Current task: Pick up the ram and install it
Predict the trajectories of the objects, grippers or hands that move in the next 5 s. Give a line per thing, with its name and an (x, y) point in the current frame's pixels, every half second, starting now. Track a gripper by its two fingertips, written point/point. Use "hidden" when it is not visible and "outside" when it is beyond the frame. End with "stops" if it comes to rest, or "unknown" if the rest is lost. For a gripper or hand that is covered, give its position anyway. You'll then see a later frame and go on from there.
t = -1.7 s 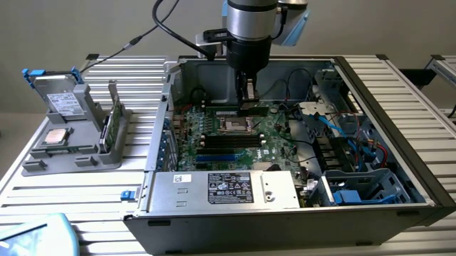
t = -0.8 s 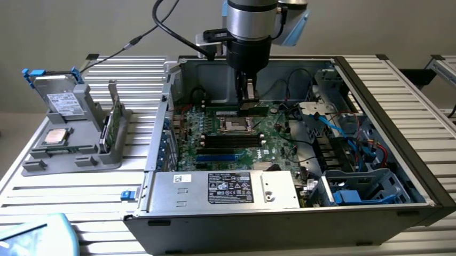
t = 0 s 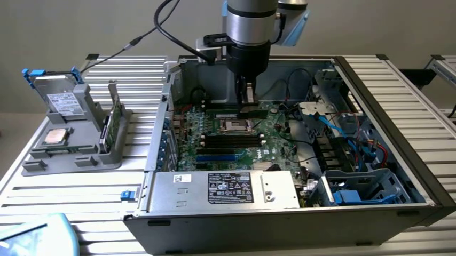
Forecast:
green RAM stick: (236, 115) (236, 118) (236, 121) (236, 124) (235, 126) (235, 128) (233, 130) stops
gripper: (241, 115)/(242, 116) (241, 118)/(241, 119) (241, 121)/(241, 122) (240, 124)/(241, 125) (240, 126)/(240, 128) (240, 129)/(240, 130) (238, 130)/(238, 132) stops

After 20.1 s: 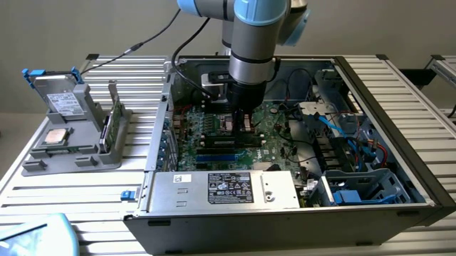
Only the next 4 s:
gripper: (236, 135)/(238, 145) (236, 130)/(239, 143) (236, 127)/(239, 139) (236, 128)/(239, 138) (237, 131)/(238, 135) (238, 133)/(238, 133) (244, 133)/(244, 133) (250, 133)/(250, 133) (250, 133)/(250, 133)

